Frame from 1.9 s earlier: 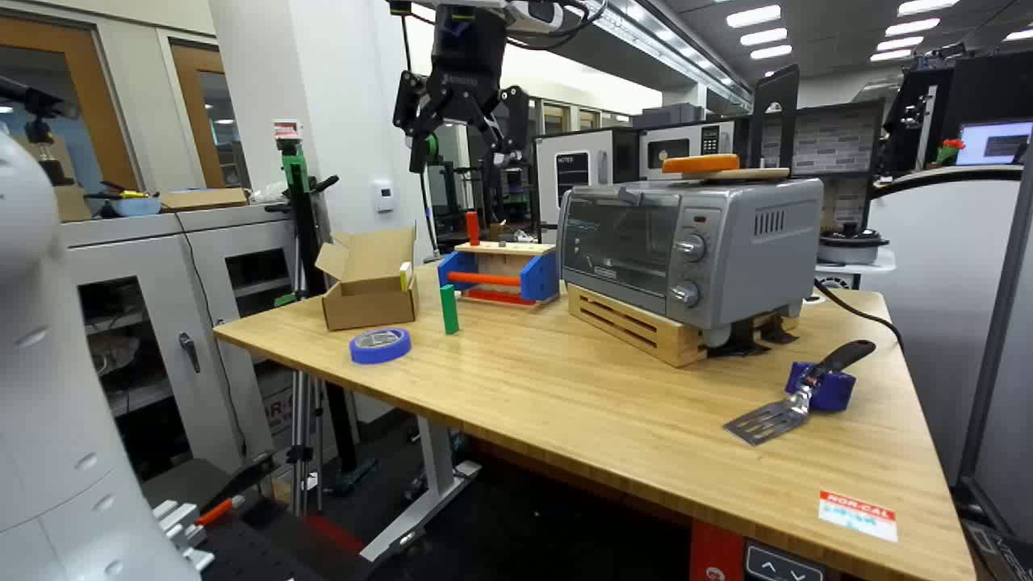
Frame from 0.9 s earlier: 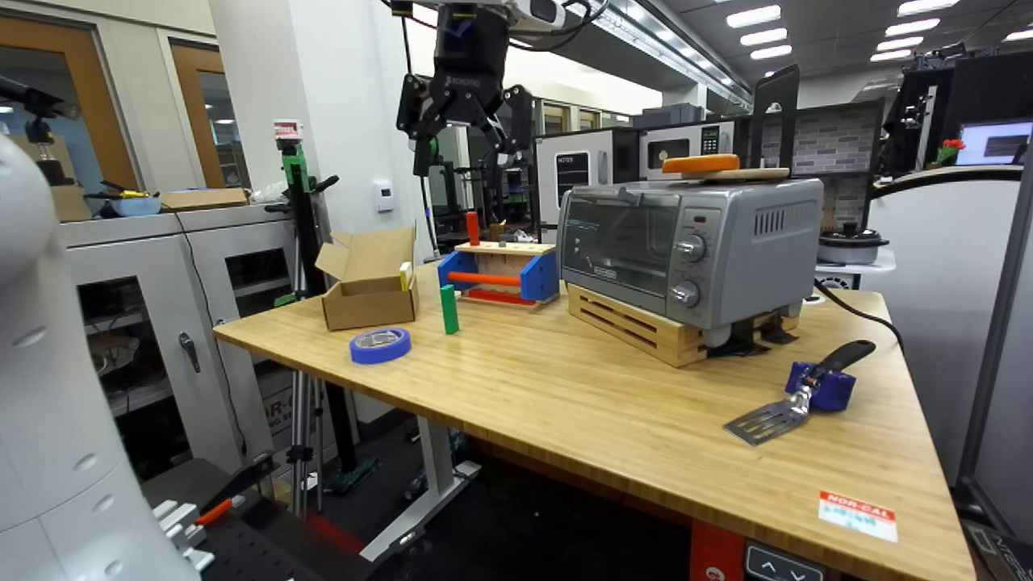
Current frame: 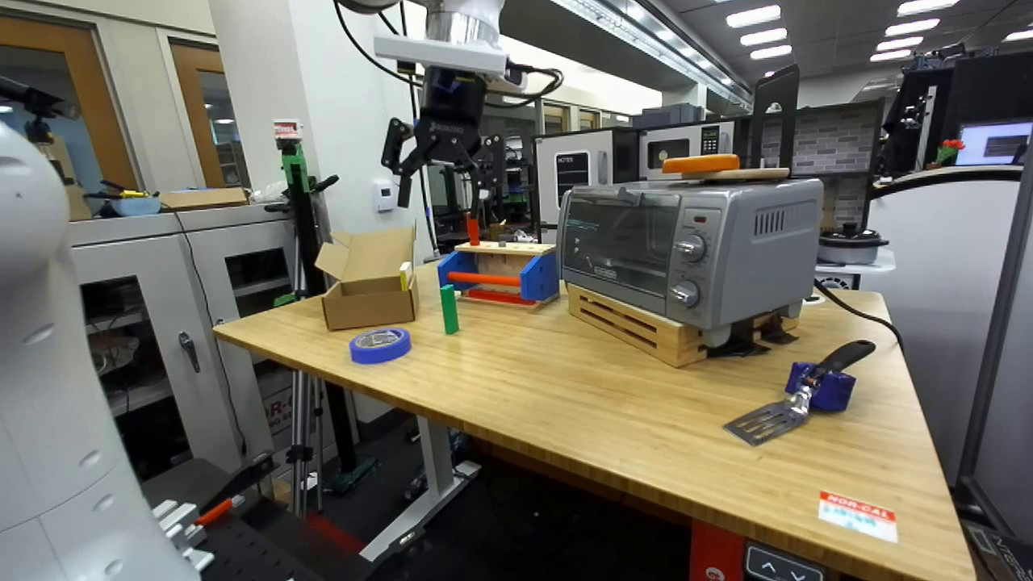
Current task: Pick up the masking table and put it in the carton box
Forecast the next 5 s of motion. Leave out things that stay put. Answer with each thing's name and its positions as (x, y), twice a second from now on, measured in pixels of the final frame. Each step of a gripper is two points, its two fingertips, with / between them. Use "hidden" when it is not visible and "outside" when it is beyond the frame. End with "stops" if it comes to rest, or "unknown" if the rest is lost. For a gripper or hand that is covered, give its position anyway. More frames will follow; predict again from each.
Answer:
gripper: (474, 219)/(409, 209) (486, 233)/(428, 226) (479, 227)/(423, 222) (479, 228)/(423, 222) (450, 260)/(391, 247) (408, 277)/(349, 262) (391, 293)/(332, 281) (426, 299)/(371, 298) (441, 303)/(389, 305) (448, 294)/(397, 295) (449, 307)/(397, 307)

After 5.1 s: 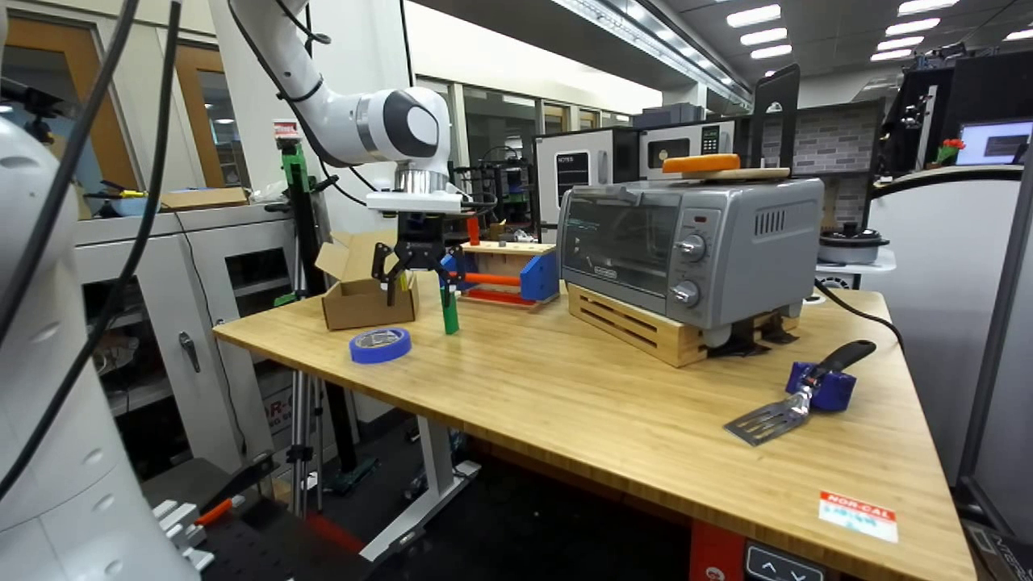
gripper: (446, 308)/(395, 307) (432, 311)/(381, 310) (423, 326)/(374, 322) (431, 328)/(382, 321) (418, 334)/(368, 326) (416, 334)/(366, 326) (420, 338)/(370, 333) (414, 347)/(364, 341) (409, 349)/(377, 346) (403, 346)/(394, 345) (408, 342)/(399, 341)

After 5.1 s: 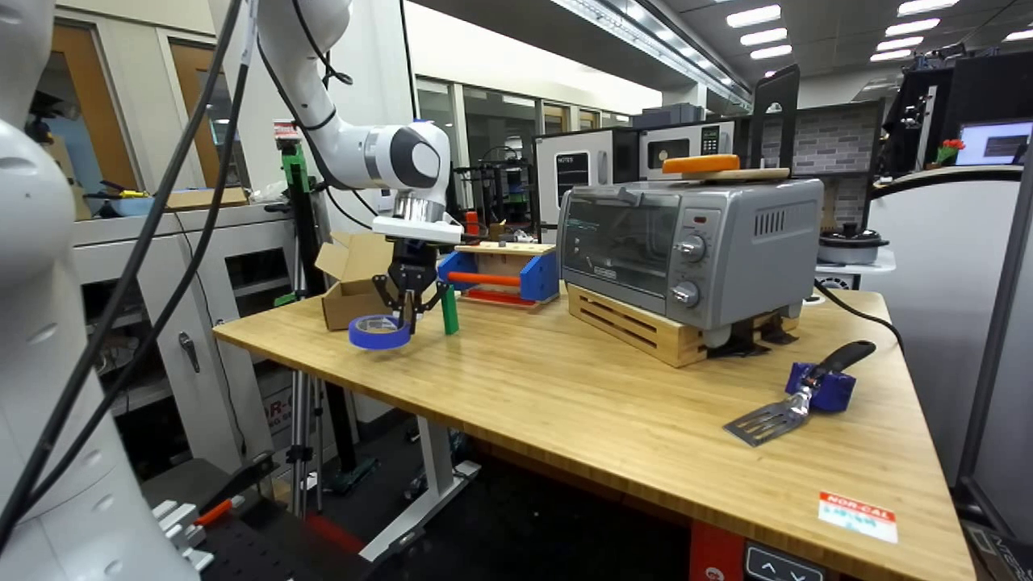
blue masking tape roll: (379, 331) (385, 298) (378, 280) (369, 264) (353, 259) (335, 252) (322, 240) (320, 237) (323, 234) (326, 231) (362, 228)
gripper: (412, 335)/(403, 334) (419, 294)/(410, 295) (400, 277)/(392, 279) (399, 256)/(391, 258) (381, 251)/(374, 254) (359, 246)/(352, 249) (348, 231)/(341, 234) (344, 230)/(338, 232) (347, 227)/(341, 229) (351, 225)/(345, 227) (375, 225)/(370, 227)

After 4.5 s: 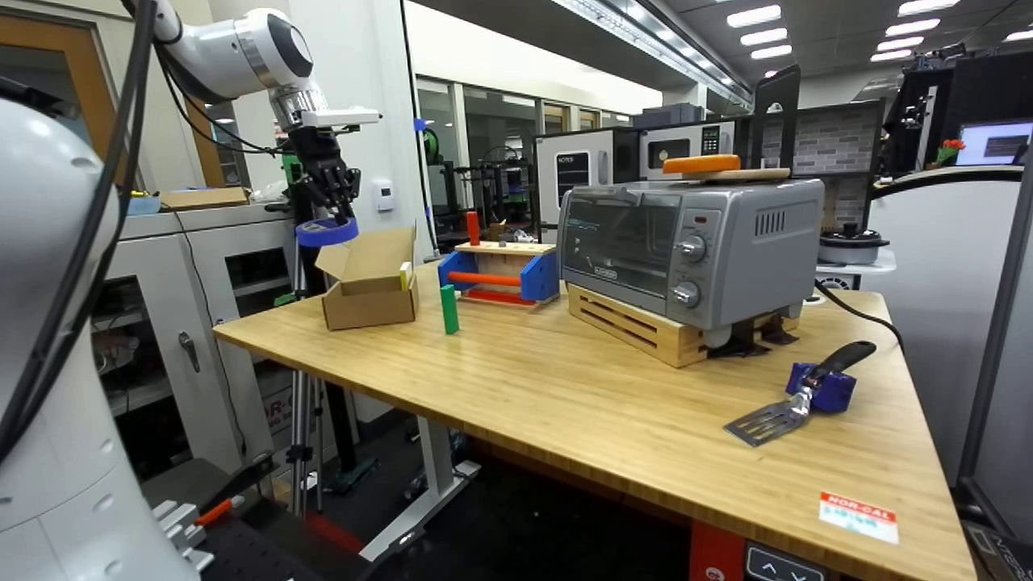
blue masking tape roll: (326, 231) (364, 228) (380, 226) (374, 227) (374, 227) (370, 232) (365, 244) (361, 258) (370, 274) (377, 285) hidden
gripper: (351, 225)/(345, 227) (380, 224)/(375, 226) (395, 222)/(392, 224) (385, 221)/(382, 223) (382, 226)/(380, 227) (384, 228)/(381, 228) (378, 246)/(376, 246) (370, 258)/(367, 259) (387, 273)/(384, 274) (390, 285)/(387, 286) (389, 285)/(386, 285)

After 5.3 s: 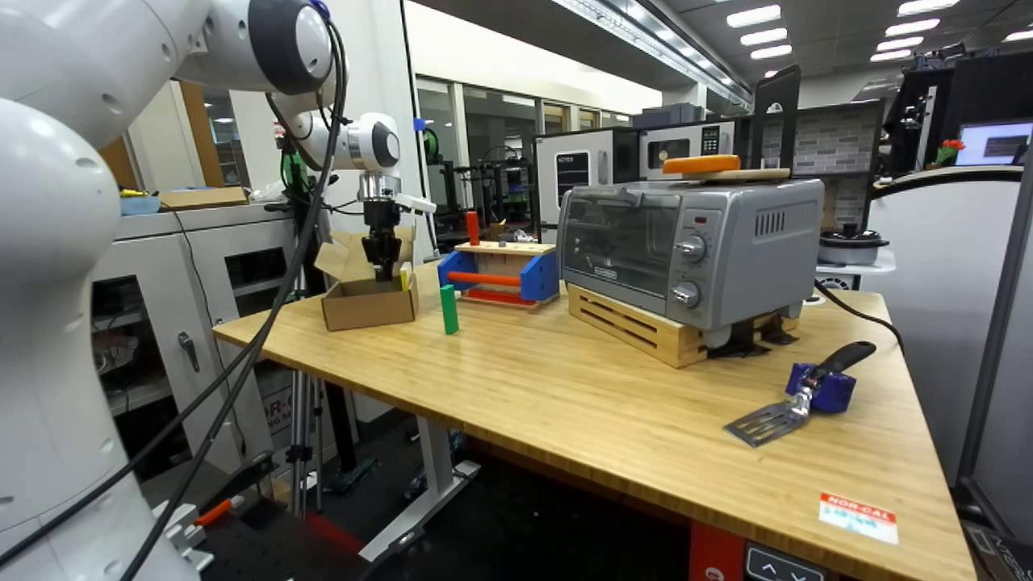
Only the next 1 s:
gripper: (387, 283)/(382, 284) (391, 269)/(377, 271) (417, 204)/(401, 208)

